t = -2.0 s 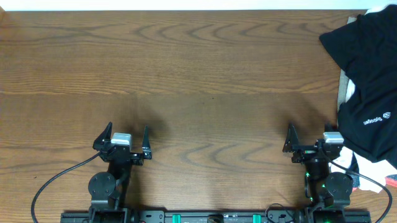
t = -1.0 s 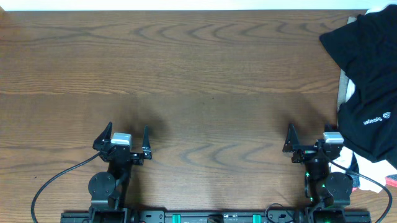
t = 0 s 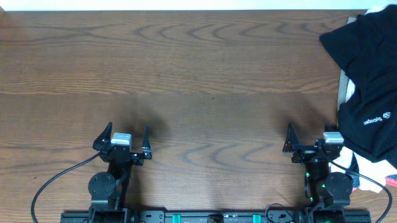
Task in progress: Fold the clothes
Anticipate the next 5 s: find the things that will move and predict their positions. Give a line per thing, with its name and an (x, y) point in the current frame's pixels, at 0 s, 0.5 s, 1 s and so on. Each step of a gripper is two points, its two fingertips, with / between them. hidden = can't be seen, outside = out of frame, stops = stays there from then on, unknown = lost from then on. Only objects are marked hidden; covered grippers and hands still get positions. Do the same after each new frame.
robot's right gripper: (292, 123)/(325, 124) (292, 123)/(325, 124) (292, 123)/(325, 124) (292, 123)/(325, 124) (292, 123)/(325, 124) (291, 124)/(322, 126) (310, 117)/(348, 119) (310, 101)/(349, 108) (312, 117)/(337, 122) (311, 119)/(329, 124) (319, 131)/(335, 137)

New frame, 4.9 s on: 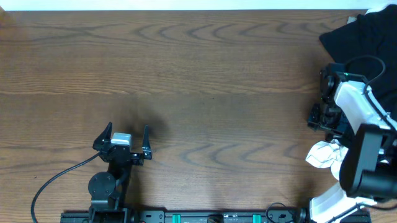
black polo shirt with white logo: (371, 82) (371, 82) (371, 82) (370, 71) (331, 75) (271, 88) (234, 95) stops
robot's left gripper: (112, 123)/(146, 127) (112, 123)/(146, 127) (112, 123)/(146, 127) (112, 123)/(146, 127) (112, 123)/(146, 127) (112, 123)/(146, 127) (112, 123)/(146, 127) (112, 123)/(146, 127) (122, 121)/(154, 129) (134, 116)/(164, 129) (153, 104)/(180, 109)
robot's right gripper: (319, 130)/(335, 136) (327, 135)/(337, 139) (335, 131)/(335, 131) (335, 96)/(335, 96) (258, 78)/(258, 78) (153, 89)/(154, 89) (144, 91)/(171, 79) (259, 74)/(295, 75) (310, 86)/(346, 97) stops

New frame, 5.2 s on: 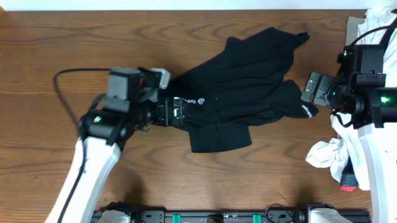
black polo shirt with white logo: (234, 95) (234, 95) (234, 95) (234, 95) (234, 95) (233, 91) (231, 83) (230, 81) stops
robot's left gripper: (163, 101)/(190, 106) (177, 103)/(178, 103) (168, 111)/(169, 111) (168, 112)/(168, 112) (163, 109)/(163, 109) (166, 97)/(167, 97) (160, 69)/(161, 69) (158, 57)/(158, 57) (149, 53)/(151, 53) (208, 90)/(208, 90) (213, 99)/(213, 99)

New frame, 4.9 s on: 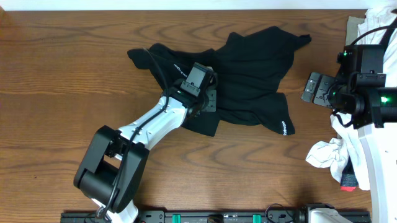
black polo shirt with white logo: (228, 81) (228, 81) (227, 82) (226, 86) (212, 93) (195, 97) (192, 98) stops
robot's left gripper: (211, 98)/(211, 98) (223, 104)/(224, 104) (221, 116)/(221, 116) (203, 132)/(204, 132) (161, 130)/(163, 130) (126, 126)/(128, 126) (113, 111)/(123, 108) (116, 126)/(146, 114) (136, 145)/(168, 139) (147, 160)/(173, 155) (160, 169)/(181, 159)

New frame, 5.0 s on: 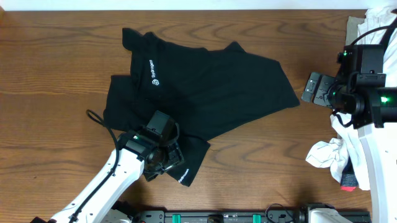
robot's left gripper: (160, 169)/(181, 159) (160, 180)/(177, 166) (165, 174)/(181, 161) (165, 176)/(181, 163) (173, 172)/(179, 167) (177, 172)/(178, 172) stops
robot's right gripper: (310, 86)/(346, 97) (310, 86)/(346, 97) (310, 86)/(346, 97) (310, 86)/(346, 97) (310, 86)/(346, 97) (310, 86)/(346, 97) (310, 86)/(346, 97) (304, 83)/(340, 93) (298, 85)/(321, 96) (281, 88)/(302, 98) (281, 93)/(299, 104)

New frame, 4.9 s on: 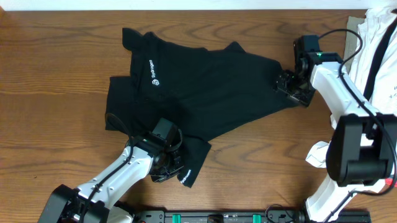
black polo shirt with white logo: (192, 98) (191, 98) (191, 98) (191, 99) (192, 99) (199, 101) (199, 111) (197, 124) (202, 136) (211, 139) (202, 146)
robot's left gripper: (179, 171)/(179, 171) (179, 171)/(179, 171) (179, 171)/(179, 171) (177, 173)/(178, 172) (172, 163)/(173, 163) (153, 146)/(154, 145) (122, 109)/(123, 108) (63, 100)/(64, 99) (45, 120)/(46, 120) (69, 98)/(70, 98) (49, 114)/(50, 114)
robot's right gripper: (278, 91)/(297, 102) (283, 97)/(298, 107) (290, 102)/(290, 102) (291, 107)/(291, 107) (295, 106)/(295, 106) (311, 94)/(311, 94) (329, 92)/(329, 92) (356, 78)/(356, 78) (380, 91)/(380, 91) (390, 83)/(390, 83) outside

